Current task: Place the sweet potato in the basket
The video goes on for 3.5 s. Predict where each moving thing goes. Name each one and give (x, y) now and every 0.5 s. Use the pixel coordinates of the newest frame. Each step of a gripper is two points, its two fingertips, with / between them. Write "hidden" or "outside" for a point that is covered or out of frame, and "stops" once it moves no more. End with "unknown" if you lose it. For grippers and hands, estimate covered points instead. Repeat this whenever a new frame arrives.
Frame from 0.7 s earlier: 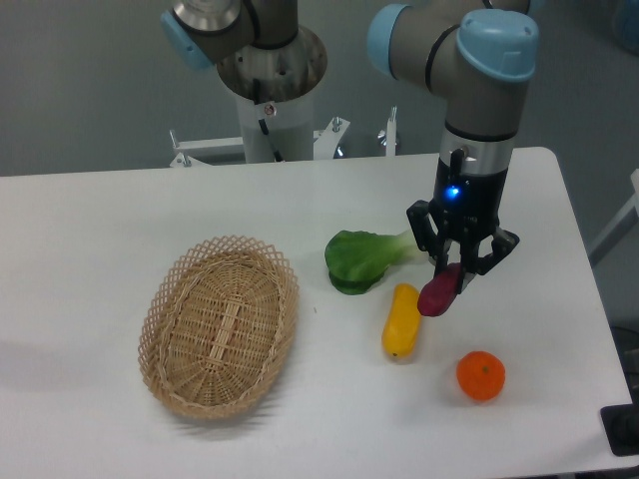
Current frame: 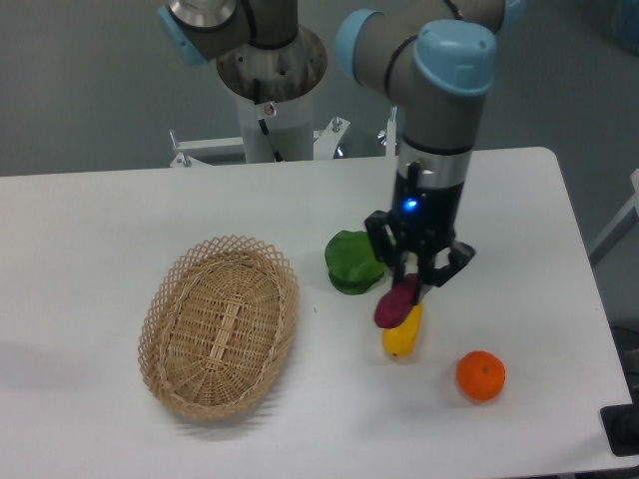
purple sweet potato: (399, 299) (302, 315) (231, 326) (224, 323) stops
gripper: (420, 299)/(404, 292) (327, 315)/(311, 308) (242, 321)/(229, 314) (245, 329)/(235, 320) (235, 319)/(226, 310) (228, 322)/(214, 307) (236, 339)/(203, 305) (303, 346)/(252, 324)

